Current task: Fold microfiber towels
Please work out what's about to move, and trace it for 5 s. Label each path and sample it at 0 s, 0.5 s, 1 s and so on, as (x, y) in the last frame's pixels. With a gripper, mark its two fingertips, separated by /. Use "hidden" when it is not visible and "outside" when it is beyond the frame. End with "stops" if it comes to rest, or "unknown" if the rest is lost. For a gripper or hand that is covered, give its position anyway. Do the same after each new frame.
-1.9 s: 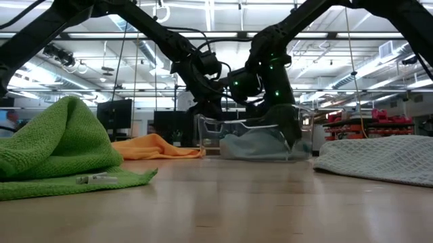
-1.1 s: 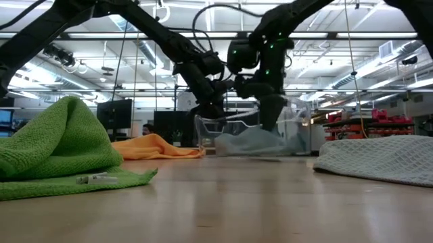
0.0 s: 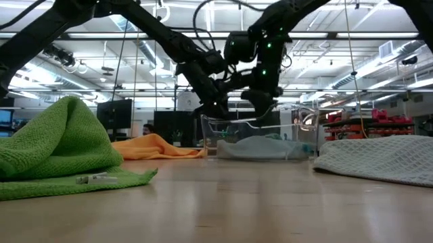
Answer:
clear plastic bin: (260, 135) (257, 132) (258, 132) (260, 132) (259, 133) (260, 133) (264, 134) (268, 134) (272, 135) (277, 136) (277, 136)
robot's left gripper: (230, 126)/(231, 125) (227, 134)/(229, 133) (229, 132)/(231, 131) (232, 130)/(235, 128) (232, 130)/(235, 128) (232, 129)/(235, 128) (235, 128)/(237, 126) (235, 123)/(240, 118) (227, 116)/(233, 109) (220, 110)/(226, 103) (218, 111)/(224, 104)
robot's right gripper: (261, 126)/(261, 126) (276, 126)/(276, 126) (291, 144)/(291, 144) (286, 143)/(286, 143) (278, 136)/(278, 136) (291, 144)/(291, 144) (288, 143)/(288, 143) (292, 146)/(292, 146) (301, 151)/(301, 151) (289, 140)/(289, 140) (290, 124)/(290, 124)

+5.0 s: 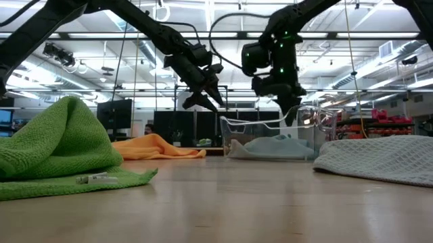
clear plastic bin: (277, 136) (277, 136) (277, 136) (273, 136) (255, 136) (248, 136) (258, 137) stops
light blue towel: (269, 148) (269, 148) (269, 148) (268, 148) (250, 148) (245, 148) (254, 148) stops
robot's left gripper: (218, 111)/(224, 104) (210, 113)/(215, 107) (209, 117)/(213, 114) (209, 117)/(210, 117) (204, 122)/(206, 121) (206, 137)/(207, 136) (218, 134)/(219, 133) (215, 135)/(217, 134) (213, 133)/(214, 133) stops
robot's right gripper: (290, 124)/(290, 124) (301, 85)/(301, 85) (341, 100)/(341, 100) (330, 132)/(330, 132) (309, 131)/(309, 131) (297, 125)/(297, 125) (301, 124)/(301, 124) (305, 127)/(305, 127) (315, 113)/(315, 113) (305, 114)/(305, 114) (308, 116)/(308, 116)

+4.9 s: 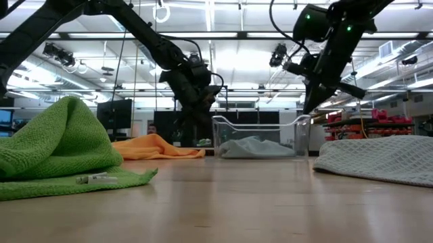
robot's left gripper: (212, 133)/(213, 132) (212, 131)/(213, 130) (178, 112)/(180, 110) (147, 116)/(150, 115) (157, 117)/(160, 116) (146, 89)/(148, 89) (132, 50)/(134, 49) (140, 47)/(142, 46) (147, 49)/(149, 49) (95, 90)/(100, 91) (90, 119)/(96, 118)
robot's right gripper: (306, 116)/(306, 116) (307, 113)/(307, 113) (297, 87)/(297, 88) (305, 69)/(306, 70) (315, 65)/(315, 65) (314, 64)/(314, 64) (308, 58)/(308, 58) (308, 57)/(308, 58) (319, 50)/(319, 51) (312, 46)/(312, 47) (311, 44)/(311, 45)

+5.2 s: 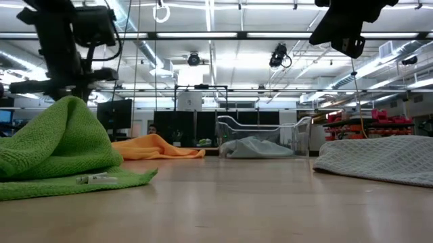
orange towel: (149, 148) (149, 148) (149, 148) (149, 148) (150, 148) (152, 143) (154, 136) (165, 118) (176, 106) (183, 103) (189, 101)
robot's left gripper: (79, 123)/(84, 122) (76, 139)/(87, 137) (70, 159)/(86, 156) (79, 160)/(94, 157) (100, 155)/(101, 155) (113, 150)/(114, 149) (143, 115)/(144, 115) (179, 41)/(180, 40) (194, 19)/(194, 19) (206, 16)/(206, 15) (208, 9)/(209, 8)
robot's right gripper: (310, 43)/(310, 44) (308, 40)/(309, 41) (308, 39)/(308, 41) (308, 39)/(308, 41) (308, 39)/(308, 41) (308, 39)/(308, 41) (308, 39)/(308, 41) (302, 44)/(302, 45) (270, 48)/(271, 51) (231, 68)/(236, 78) (188, 73)/(195, 81)

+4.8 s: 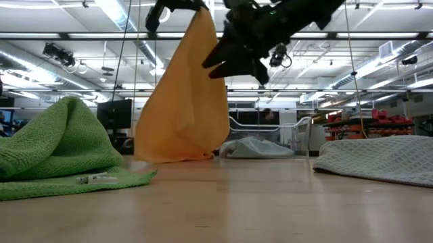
orange towel: (187, 102) (191, 100) (194, 99) (196, 99) (211, 92) (226, 86) (231, 91) (232, 96) (238, 100) (251, 108) (275, 109)
robot's left gripper: (208, 10)/(208, 9) (211, 6)/(212, 5) (212, 4)/(212, 3) (212, 4)/(212, 4) (212, 4)/(212, 4) outside (203, 7)/(203, 7) (196, 23)/(200, 19) (184, 56)/(187, 55) (185, 62)/(186, 61) (214, 82)/(219, 82)
robot's right gripper: (203, 68)/(209, 77) (186, 93)/(194, 100) (188, 92)/(194, 97) (199, 99)/(199, 100) (252, 65)/(252, 65) (296, 44)/(296, 44) (289, 31)/(289, 31) (285, 33)/(285, 33) (286, 34)/(286, 34) (285, 36)/(285, 36) (307, 13)/(307, 13)

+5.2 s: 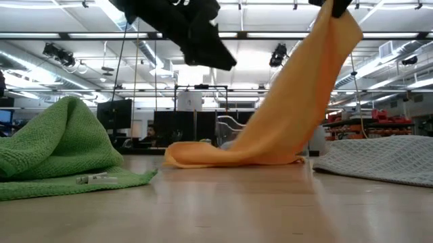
orange towel: (288, 107) (298, 106) (307, 105) (315, 104) (323, 103) (321, 103) (320, 103) (319, 105) (299, 103) (278, 100) (254, 95)
robot's left gripper: (231, 69)/(236, 64) (235, 100)/(240, 92) (263, 114)/(268, 104) (303, 75)/(306, 66) (321, 78)/(324, 67) (339, 72)/(342, 59) (340, 68)/(341, 66) (325, 79)/(325, 79) (274, 56)/(274, 55) (241, 42)/(241, 42) (221, 26)/(221, 26)
robot's right gripper: (334, 18)/(334, 18) (337, 14)/(337, 14) (349, 6)/(349, 6) (384, 9)/(384, 9) (370, 10)/(370, 10) (363, 12)/(363, 12) (360, 12)/(360, 12) (363, 17)/(363, 17) (353, 9)/(353, 9) (328, 26)/(328, 26) (296, 23)/(296, 23)

